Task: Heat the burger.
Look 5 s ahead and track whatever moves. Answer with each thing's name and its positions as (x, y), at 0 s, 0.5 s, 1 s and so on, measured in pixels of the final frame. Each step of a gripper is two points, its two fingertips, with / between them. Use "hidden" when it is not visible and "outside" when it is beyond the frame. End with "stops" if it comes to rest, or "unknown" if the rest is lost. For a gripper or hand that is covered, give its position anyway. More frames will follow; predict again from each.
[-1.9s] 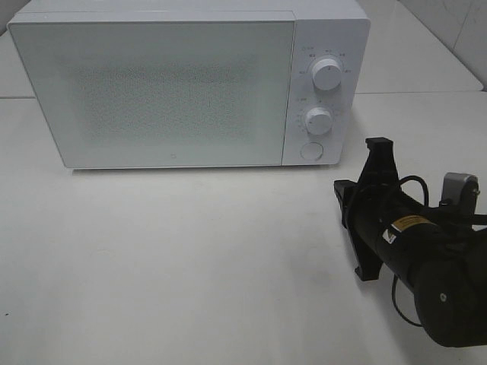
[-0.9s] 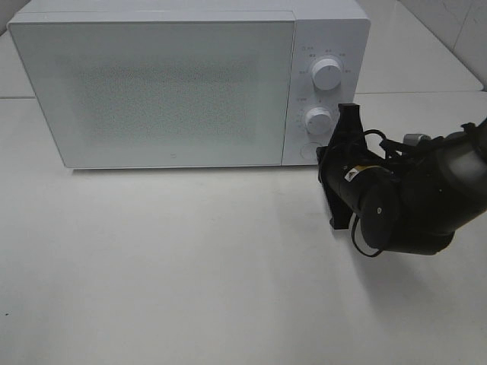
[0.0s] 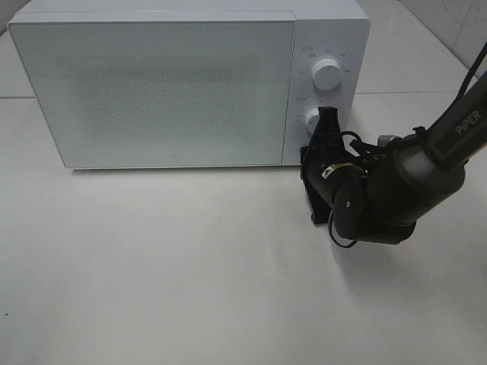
white microwave door: (161, 94) (161, 94) (161, 101) (118, 140) (81, 168) (75, 170) stops
right gripper: (307, 151)/(307, 156) (309, 149)/(309, 154) (307, 147)/(307, 152) (307, 147)/(307, 152) (308, 145)/(308, 151) (308, 152)/(308, 158) (312, 163)/(313, 169) (302, 183)/(305, 188) (277, 181)/(299, 195) (303, 211)/(328, 234) (314, 208)/(342, 221)

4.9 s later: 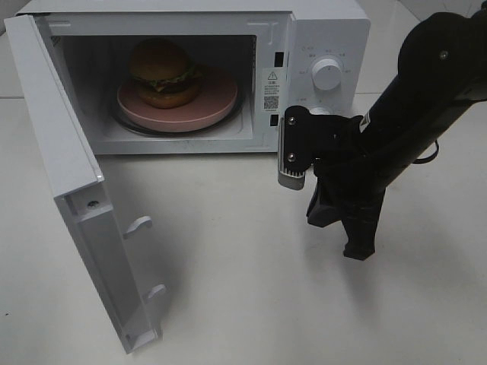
pink plate: (177, 98) (177, 98) (177, 98) (177, 98) (177, 98) (177, 98) (177, 98) (177, 98) (178, 96) (181, 100) (181, 113)
burger: (164, 74) (164, 74) (164, 74) (164, 74) (164, 74) (164, 74) (164, 74) (164, 74) (166, 74) (166, 79) (164, 93)
right gripper: (314, 218)/(342, 233) (314, 167)/(342, 175) (287, 156)/(308, 165) (260, 144)/(273, 155) (235, 137)/(242, 150) (213, 136)/(217, 151) (192, 133)/(194, 151) (183, 131)/(184, 148) (187, 127)/(187, 134) (195, 128)/(195, 136) (204, 138)/(204, 148)

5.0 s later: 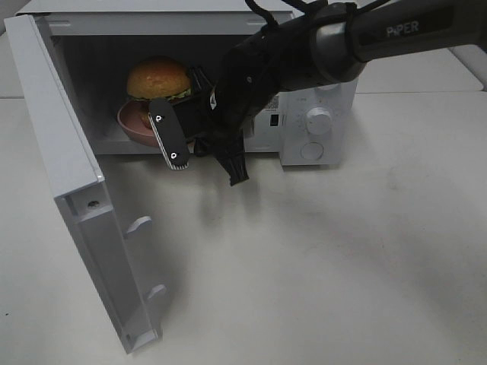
pink plate: (181, 113) (186, 119) (196, 118) (241, 132) (286, 147) (332, 161) (402, 162) (466, 141) hidden hidden hidden
burger: (164, 93) (165, 97) (172, 93) (215, 103) (258, 114) (301, 124) (371, 118) (435, 96) hidden hidden hidden
right gripper: (204, 138)/(204, 148) (219, 141)/(219, 151) (235, 141)/(235, 150) (278, 163)/(281, 176) (320, 186)/(327, 203) (363, 208)/(373, 229) (436, 214)/(445, 237) (479, 192)/(482, 214) (483, 208)/(485, 227) (485, 224)/(485, 240) (485, 239)/(485, 251)

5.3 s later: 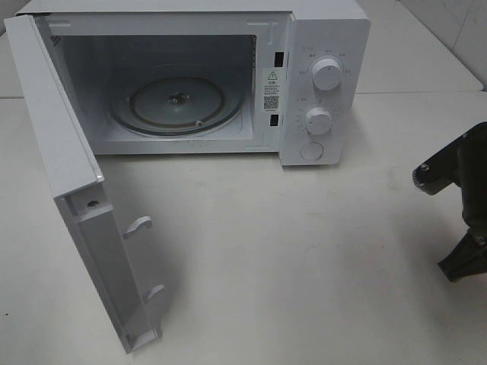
right gripper: (485, 247)/(485, 259) (485, 256)/(485, 268) (485, 256)/(485, 270) (474, 252)/(460, 273) (478, 223)/(460, 238) outside outside outside outside outside outside

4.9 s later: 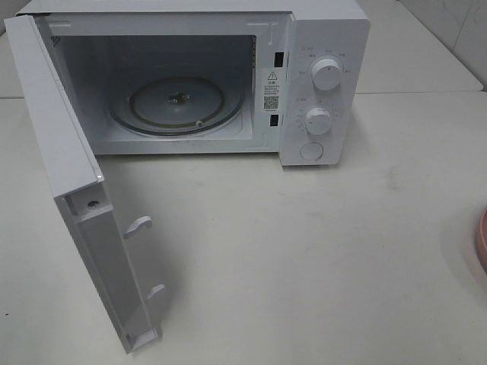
white microwave door: (75, 170) (75, 170) (75, 170) (75, 170) (75, 170) (75, 170) (75, 170) (75, 170) (75, 170) (96, 162) (150, 124)
left gripper: outside outside outside outside outside outside outside outside outside (58, 148)/(39, 114) (124, 127)/(105, 93)

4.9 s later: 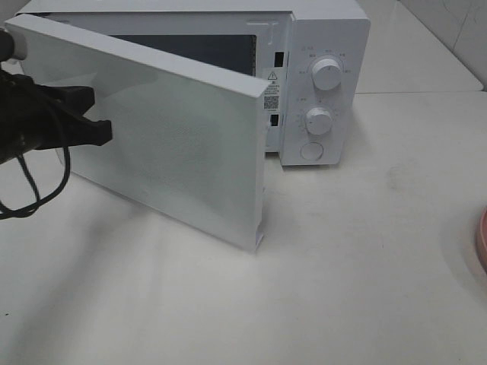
white microwave door: (148, 129) (161, 100) (161, 97) stops
left gripper: (110, 131)/(93, 96) (180, 109)/(154, 83) (222, 110)/(195, 88) (248, 109)/(220, 91) (252, 119)/(227, 106) (241, 181)/(215, 179) (157, 214)/(81, 198) (44, 183)/(0, 167) outside outside outside

